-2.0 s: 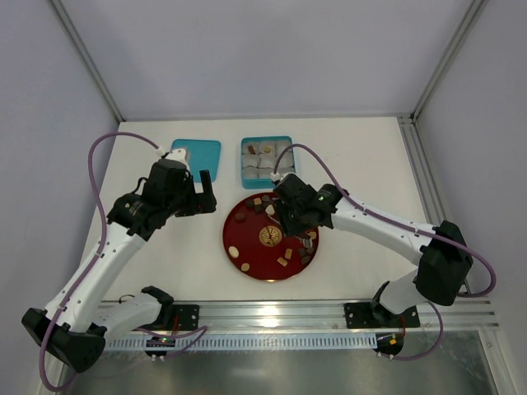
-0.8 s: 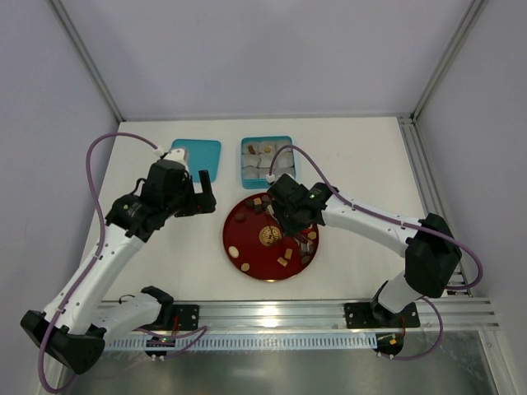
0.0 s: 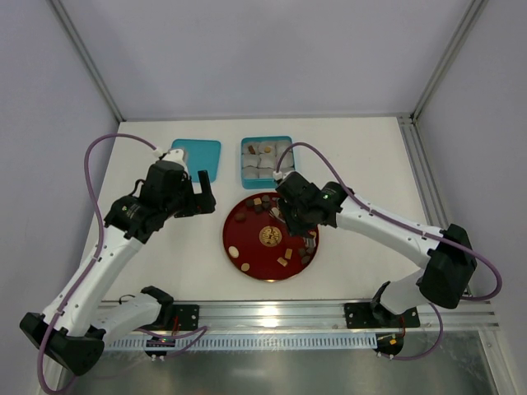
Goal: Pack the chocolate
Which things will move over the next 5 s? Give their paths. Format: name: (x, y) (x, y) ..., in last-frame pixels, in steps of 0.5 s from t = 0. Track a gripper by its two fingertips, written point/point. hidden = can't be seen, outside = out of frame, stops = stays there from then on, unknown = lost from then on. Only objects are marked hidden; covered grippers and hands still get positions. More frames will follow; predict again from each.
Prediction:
metal tongs: (291, 225) (292, 185) (293, 150) (294, 150) (294, 153) (294, 154) (293, 155) (293, 154) (294, 154) (293, 186) (306, 232)
white oval chocolate: (275, 211) (278, 170) (282, 135) (284, 137) (284, 143) (284, 146) stops
robot's right gripper: (290, 230)/(298, 227) (289, 187)/(297, 185) (291, 154)/(298, 153) (292, 154)/(299, 154) (291, 159)/(299, 158) (291, 159)/(299, 158) (289, 160)/(300, 159) (289, 158)/(299, 157) (289, 154)/(300, 153) (287, 189)/(298, 186) (301, 238)/(313, 234)

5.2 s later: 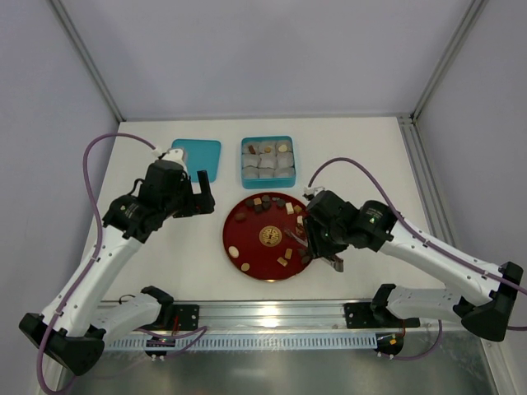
metal tongs: (315, 248) (314, 256) (312, 263) (310, 267) (309, 265) (299, 250) (293, 218) (281, 188) (270, 162) (267, 164) (265, 164)
tan rectangular chocolate: (288, 253) (288, 253) (288, 253) (288, 253) (289, 250) (278, 236) (274, 203) (263, 175) (254, 150) stops
robot's right gripper: (310, 252)/(321, 249) (311, 268)/(323, 265) (306, 271)/(317, 268) (305, 272)/(314, 269) (304, 269)/(312, 267) (297, 254)/(304, 252) (291, 214)/(298, 213) (273, 165)/(279, 164) (267, 168)/(273, 167) (265, 172)/(270, 170) (262, 169)/(268, 168)

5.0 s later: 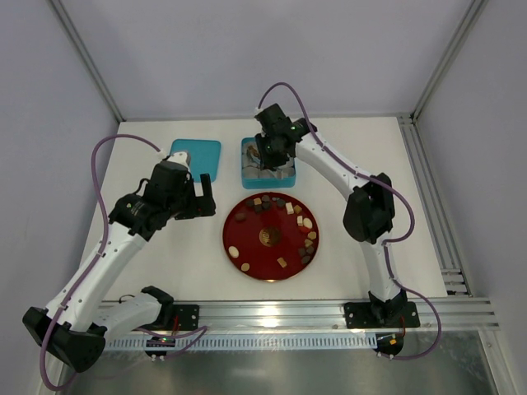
metal tongs: (265, 164) (264, 164) (264, 164) (263, 162) (263, 160) (282, 166) (306, 215) (309, 261) (309, 269) (307, 271) (306, 273)
robot's right gripper: (262, 169)/(268, 168) (261, 170)/(268, 168) (261, 169)/(268, 168) (259, 170)/(267, 168) (259, 164)/(268, 163) (274, 169)/(283, 167) (301, 223)/(310, 220) (303, 266)/(313, 261) (304, 274)/(313, 268) (302, 277)/(312, 271) (302, 278)/(311, 272)

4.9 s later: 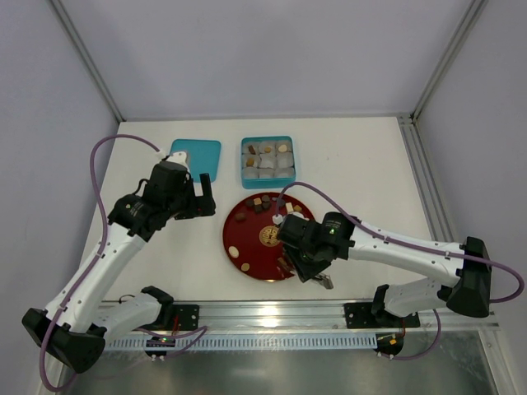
metal tongs: (306, 272) (305, 268) (299, 226) (290, 177) (282, 161) (281, 162) (281, 163) (281, 164) (284, 164) (276, 200) (268, 214)
tan rectangular chocolate: (282, 262) (282, 256) (279, 213) (274, 164) (270, 150) (270, 153) (270, 154) (271, 162) (271, 164) hidden hidden
robot's right gripper: (302, 278)/(311, 272) (303, 275)/(309, 271) (296, 245)/(302, 242) (287, 174)/(294, 173) (278, 167)/(284, 165) (279, 167)/(285, 166) (279, 169)/(286, 168) (277, 170)/(287, 168) (280, 167)/(289, 165) (273, 207)/(283, 203) (265, 223)/(274, 215)

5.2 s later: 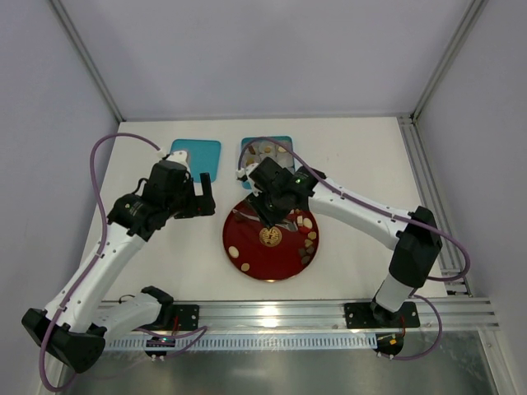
metal tongs: (265, 217) (264, 222) (264, 221) (263, 221) (264, 220) (267, 213) (281, 192) (292, 166) (297, 161) stops
brown oval chocolate: (240, 217) (240, 217) (240, 215) (240, 214) (242, 212) (243, 204) (258, 183) (276, 156) (284, 152) stops
robot's right gripper: (264, 224)/(273, 216) (262, 230)/(270, 222) (263, 227)/(271, 219) (261, 227)/(268, 219) (262, 226)/(267, 221) (264, 221)/(269, 217) (282, 192)/(288, 190) (294, 161)/(300, 159) (296, 166)/(301, 165) stops

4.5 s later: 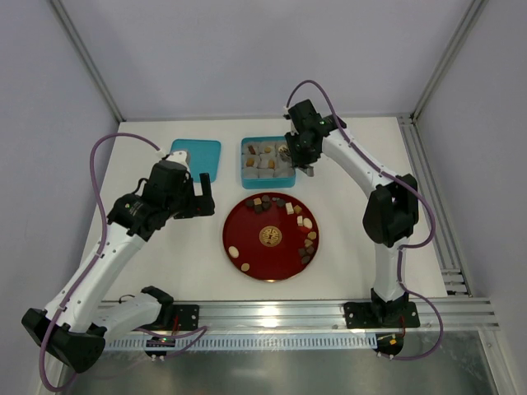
metal tongs: (296, 162) (296, 165) (296, 161) (310, 149) (350, 160) (348, 177) (345, 185) stops
robot's left gripper: (182, 207)/(213, 204) (182, 207)/(213, 204) (182, 207)/(213, 204) (182, 207)/(213, 204) (183, 207)/(215, 205) (185, 207)/(216, 205) (186, 208)/(217, 205) (187, 208)/(218, 206) (190, 201)/(221, 199) (191, 164)/(217, 163) (207, 165)/(218, 166)
robot's right gripper: (295, 167)/(301, 166) (294, 169)/(302, 167) (293, 169)/(301, 167) (305, 152)/(315, 151) (346, 167)/(358, 169) (342, 184)/(355, 186) (338, 189)/(356, 192) (334, 193)/(356, 197) (336, 188)/(361, 192) (331, 169)/(356, 173) (314, 168)/(338, 170)

